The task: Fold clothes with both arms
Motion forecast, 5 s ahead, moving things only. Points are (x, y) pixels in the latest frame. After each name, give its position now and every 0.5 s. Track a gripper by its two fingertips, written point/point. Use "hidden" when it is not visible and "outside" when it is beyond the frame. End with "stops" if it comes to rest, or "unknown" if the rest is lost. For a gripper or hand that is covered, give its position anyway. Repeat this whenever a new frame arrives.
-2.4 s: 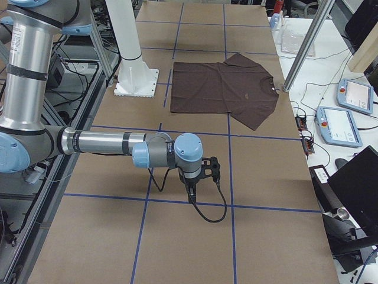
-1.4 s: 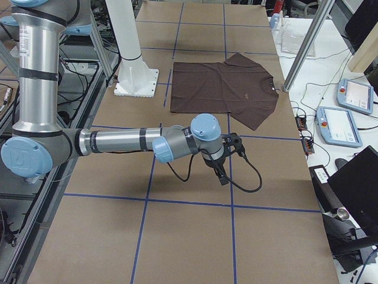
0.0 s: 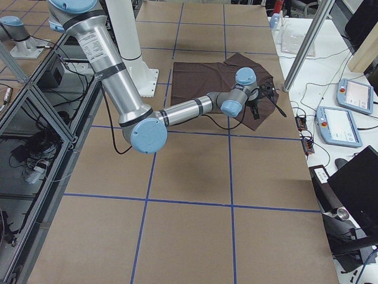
robot's left gripper: outside outside outside outside outside outside outside outside outside outside/(223, 1) (236, 15)/(234, 19)
robot's right gripper: (252, 105)/(256, 118) (252, 116)/(255, 127) (252, 121)/(254, 130) (252, 124)/(254, 131) (252, 125)/(253, 131) (254, 125)/(254, 125) (255, 103)/(255, 103) (247, 90)/(247, 90) (247, 84)/(248, 92) (251, 86)/(255, 98) (253, 99)/(259, 112)

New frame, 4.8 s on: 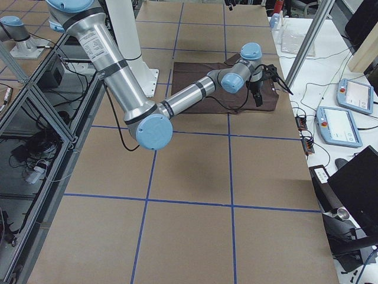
robot's left gripper: (234, 9)/(231, 13) (240, 30)/(240, 33) (241, 46)/(242, 48) (240, 51)/(241, 53) (239, 53)/(239, 55) (237, 54)/(238, 56) (237, 54)/(238, 56) (238, 55)/(238, 55) (242, 59)/(242, 59) (241, 66)/(241, 66) (238, 65)/(240, 68)
robot's right gripper: (253, 93)/(258, 106) (251, 106)/(258, 120) (251, 108)/(258, 122) (251, 108)/(258, 122) (251, 110)/(258, 124) stops

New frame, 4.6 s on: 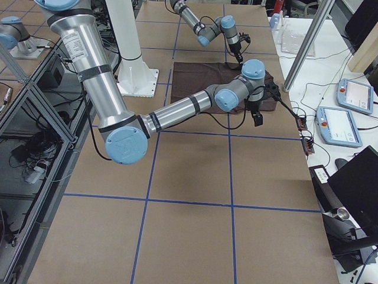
robot's left gripper: (241, 67)/(241, 67) (237, 63)/(240, 68) (221, 56)/(222, 61) (197, 58)/(198, 62) (181, 60)/(181, 63) (178, 61)/(179, 64) (177, 62)/(177, 65) stops
robot's right gripper: (250, 111)/(257, 125) (249, 107)/(254, 121) (230, 91)/(231, 105) (198, 87)/(196, 100) (183, 95)/(181, 108) stops

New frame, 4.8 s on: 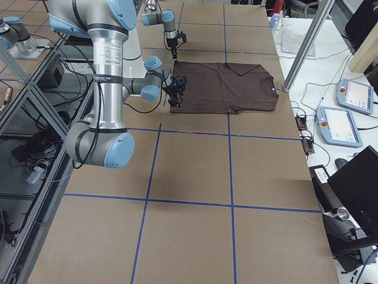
dark brown T-shirt: (223, 88) (223, 88) (223, 88) (223, 88) (223, 88) (223, 87) (220, 86) (209, 82) (210, 82) (216, 83) (219, 84)
robot's left gripper: (176, 64)/(176, 64) (177, 62)/(177, 63) (177, 62)/(177, 62) (178, 62)/(178, 62) (178, 62)/(178, 62) (178, 62)/(178, 62) (175, 55)/(175, 55) (166, 32)/(166, 32) (186, 34)/(186, 34) (210, 32)/(210, 32) (224, 44)/(224, 44)
robot's right gripper: (182, 96)/(180, 107) (184, 98)/(182, 106) (181, 103)/(179, 110) (176, 106)/(175, 113) (175, 107)/(173, 113) (174, 109)/(174, 109) (170, 97)/(170, 97) (163, 78)/(163, 78) (179, 71)/(179, 71) (209, 73)/(209, 73) (228, 87)/(228, 88)

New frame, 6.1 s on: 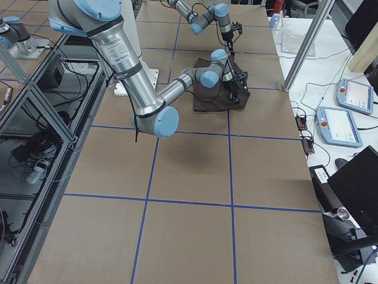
dark brown T-shirt: (220, 85) (220, 85) (220, 86) (220, 86) (220, 86) (220, 86) (220, 86) (220, 86) (223, 82) (226, 77) (230, 75)
robot's left gripper: (232, 55)/(232, 55) (232, 56)/(232, 56) (231, 52)/(231, 55) (217, 43)/(216, 48) (204, 50)/(203, 55) (202, 58)/(202, 61) (200, 60)/(200, 63) (199, 61)/(199, 63) (200, 60)/(200, 60) (222, 47)/(222, 48) (247, 48)/(247, 48)
robot's right gripper: (238, 103)/(238, 103) (238, 105)/(238, 105) (238, 98)/(237, 104) (236, 89)/(235, 99) stops

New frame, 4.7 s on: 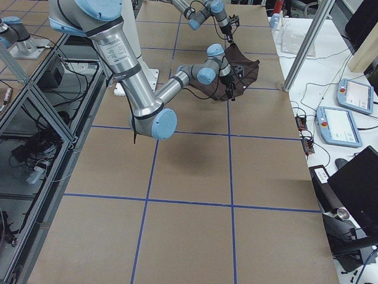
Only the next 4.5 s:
dark brown T-shirt: (227, 75) (231, 74) (235, 73) stops
robot's left gripper: (233, 46)/(233, 46) (253, 49)/(253, 49) (252, 44)/(251, 49) (246, 42)/(244, 48) stops
robot's right gripper: (234, 90)/(234, 100) (234, 90)/(233, 100) (234, 87)/(232, 97) (233, 80)/(230, 86) (229, 85)/(228, 90) (228, 89)/(227, 95) (228, 90)/(227, 94) (227, 89)/(226, 94) stops

